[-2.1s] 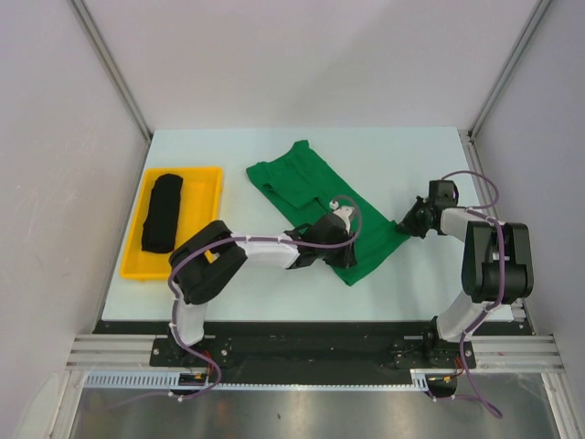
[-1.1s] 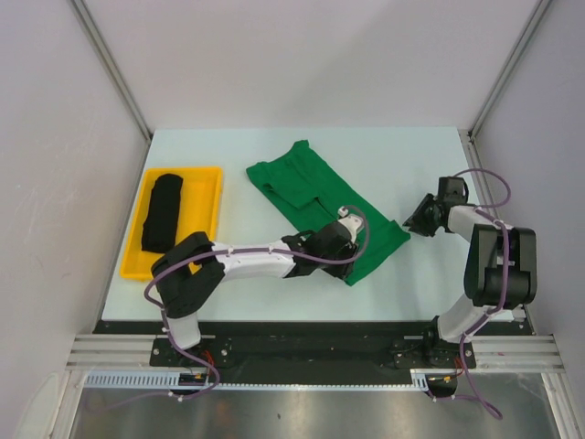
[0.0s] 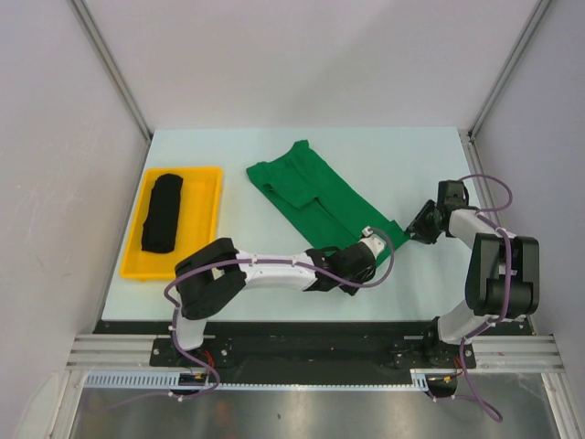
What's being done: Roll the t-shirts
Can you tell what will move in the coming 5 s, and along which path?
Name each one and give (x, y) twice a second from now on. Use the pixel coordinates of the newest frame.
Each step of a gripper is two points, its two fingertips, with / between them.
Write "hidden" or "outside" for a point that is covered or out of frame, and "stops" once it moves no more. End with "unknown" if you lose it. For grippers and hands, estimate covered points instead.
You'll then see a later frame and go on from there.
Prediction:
green t-shirt: (327, 209) (327, 209) (327, 209) (332, 214) (337, 220) stops
robot's left gripper: (350, 277)/(358, 284) (350, 278)/(362, 288) (352, 281)/(355, 283) (355, 289)/(355, 289) (359, 299)/(359, 299) (354, 291)/(354, 291) (350, 295)/(350, 295) (350, 295)/(350, 295) (350, 294)/(350, 294) (348, 292)/(348, 292) (346, 291)/(346, 291)
robot's right gripper: (406, 232)/(412, 236) (406, 235)/(411, 239) (407, 237)/(410, 240) (414, 243)/(414, 243) (425, 252)/(425, 252) (420, 246)/(420, 246) (422, 233)/(432, 240) (418, 253)/(429, 263) (418, 251)/(418, 251) (412, 249)/(412, 249) (410, 242)/(410, 242)

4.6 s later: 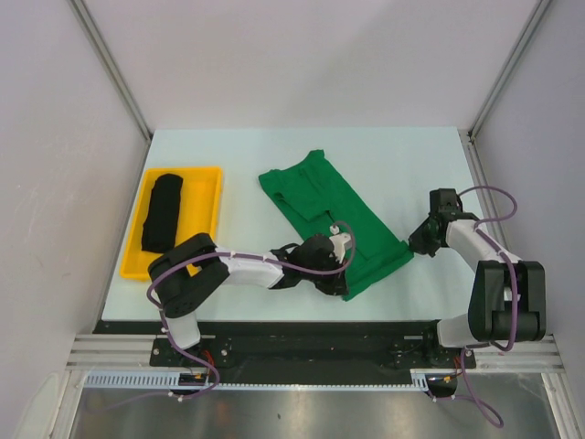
robot's left gripper: (348, 292)/(348, 292) (346, 290)/(346, 290) (345, 288)/(345, 288) (344, 287)/(344, 287) (344, 288)/(344, 288) (344, 288)/(344, 288) (344, 288)/(344, 288) (344, 288)/(344, 288) (344, 288)/(344, 288) (343, 288)/(345, 288) (348, 268)/(353, 271)
robot's right gripper: (411, 248)/(411, 248) (410, 241)/(410, 241) (410, 243)/(410, 243) (407, 241)/(407, 241) (416, 228)/(422, 233) (403, 243)/(403, 243) (379, 261)/(379, 261) (382, 262)/(383, 263) (383, 265)/(383, 265) (379, 264)/(379, 264) (377, 263)/(378, 264)

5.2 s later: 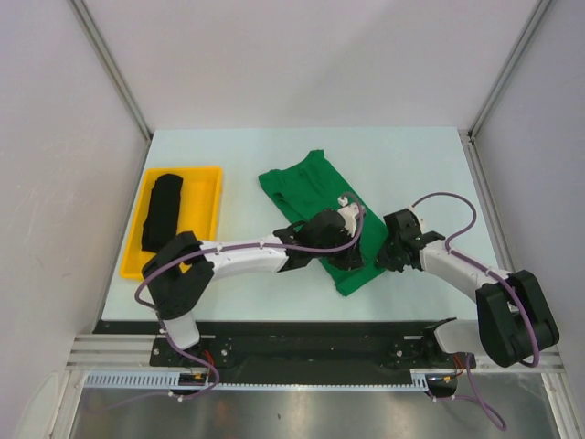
robot's left gripper: (361, 264)/(363, 265) (366, 274)/(366, 274) (363, 276)/(363, 276) (363, 276)/(363, 276) (363, 276)/(363, 276) (361, 273)/(365, 275) (382, 262)/(391, 272) (374, 264)/(383, 277) (376, 268)/(377, 269) (376, 279)/(376, 279) (372, 280)/(372, 280)
robot's right gripper: (377, 263)/(378, 263) (377, 263)/(378, 263) (391, 257)/(393, 258) (398, 251)/(400, 253) (398, 245)/(400, 247) (398, 245)/(400, 246) (397, 245)/(399, 246) (397, 245)/(399, 246) (394, 241)/(401, 246) (408, 222)/(419, 232) (393, 255)/(402, 260)

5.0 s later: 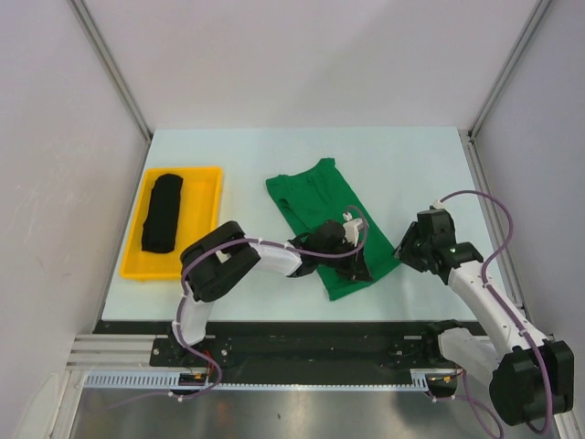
robot's left gripper: (372, 280)/(372, 280) (368, 278)/(369, 278) (368, 277)/(368, 277) (366, 276)/(368, 277) (360, 275)/(365, 276) (347, 275)/(356, 280) (338, 285)/(349, 294) (341, 292)/(342, 292) stops
robot's right gripper: (393, 254)/(402, 259) (390, 257)/(398, 261) (398, 258)/(402, 261) (400, 260)/(400, 260) (402, 260)/(402, 260) (402, 262)/(402, 262) (402, 262)/(402, 262) (402, 262)/(402, 262) (400, 258)/(406, 262) (402, 242)/(417, 252) (380, 264)/(382, 264)

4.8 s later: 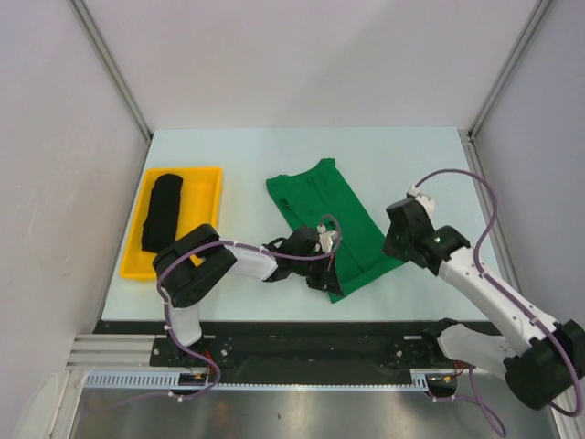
robot's left gripper: (343, 294)/(343, 294) (343, 294)/(343, 294) (343, 294)/(343, 294) (340, 293)/(345, 294) (327, 282)/(336, 284) (343, 274)/(348, 276) (343, 279)/(343, 279) (344, 279)/(344, 279) (344, 279)/(344, 279) (344, 279)/(344, 279) (344, 278)/(352, 284)
robot's right gripper: (385, 248)/(390, 250) (374, 278)/(375, 278) (369, 273)/(370, 273) (368, 271)/(368, 271) (366, 268)/(367, 268) (364, 267)/(365, 267) (372, 259)/(373, 259) (384, 253)/(385, 254) (390, 243)/(394, 245) (395, 251)/(398, 252) (393, 249)/(394, 250)

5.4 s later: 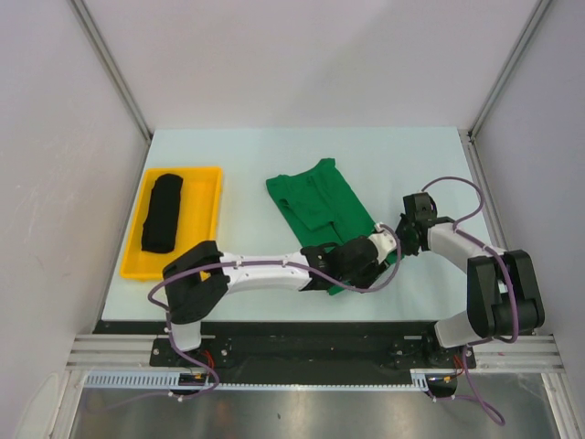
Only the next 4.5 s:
green t-shirt: (333, 226) (333, 226) (336, 232) (343, 244) (344, 247) (344, 246) (342, 243) (341, 241) stops
robot's left gripper: (362, 265)/(373, 279) (363, 270)/(370, 285) (368, 276)/(368, 276) (374, 296)/(374, 296) (371, 294)/(371, 294) (368, 290)/(368, 290) (367, 286)/(367, 286) (363, 280)/(363, 280) (360, 277)/(360, 277) (355, 270)/(361, 272)
robot's right gripper: (393, 249)/(394, 249) (392, 249)/(393, 249) (388, 241)/(400, 247) (401, 233)/(414, 241) (383, 269)/(388, 271) (387, 278)/(388, 279) (381, 275)/(383, 276) (381, 267)/(383, 268) (380, 268)/(384, 271) (376, 269)/(379, 270)

